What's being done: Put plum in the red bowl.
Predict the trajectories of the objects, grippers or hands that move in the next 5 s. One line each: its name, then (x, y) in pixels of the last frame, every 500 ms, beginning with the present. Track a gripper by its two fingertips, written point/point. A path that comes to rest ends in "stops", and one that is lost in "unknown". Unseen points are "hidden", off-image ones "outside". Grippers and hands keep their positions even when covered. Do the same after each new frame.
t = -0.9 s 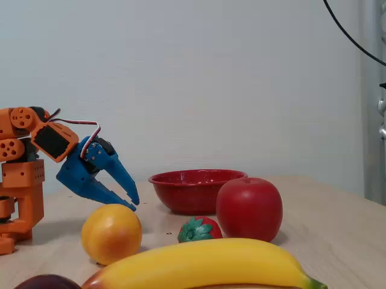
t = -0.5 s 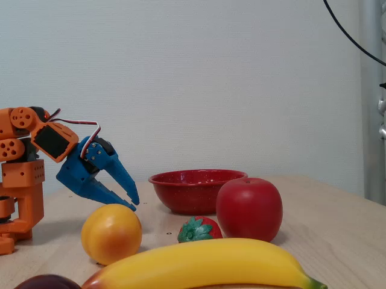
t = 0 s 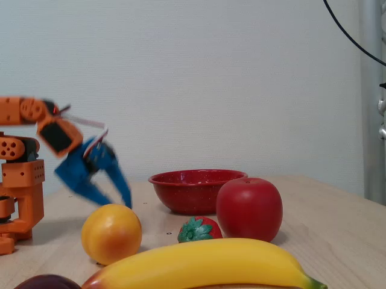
dark purple plum: (48, 287) (48, 287) (48, 287) (48, 287) (48, 287) (48, 287) (48, 287) (48, 287) (60, 286) (59, 265) (59, 244)
blue robot gripper: (121, 213)/(130, 208) (118, 160)/(124, 154) (75, 191)/(110, 187) (19, 230)/(125, 207) (0, 288)/(144, 221) (0, 288)/(156, 248) (0, 288)/(153, 263) (0, 288)/(152, 272) (9, 288)/(180, 288) (11, 277)/(160, 273) (14, 265)/(139, 259)

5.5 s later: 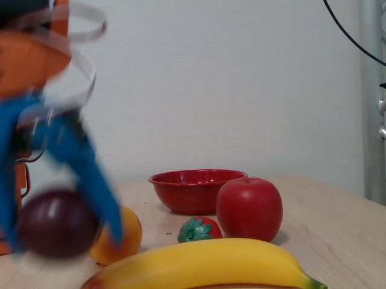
dark purple plum: (58, 223) (127, 131) (160, 109) (181, 130) (196, 167) (213, 188) stops
blue robot gripper: (16, 253)/(119, 244) (102, 157)/(170, 139) (146, 130)/(190, 111) (173, 149)/(201, 128) (184, 183)/(208, 161) (178, 180)/(207, 156) (176, 139)/(198, 119) (147, 136)/(152, 130) (131, 172)/(136, 165) (144, 197)/(147, 190) (145, 197)/(147, 191)

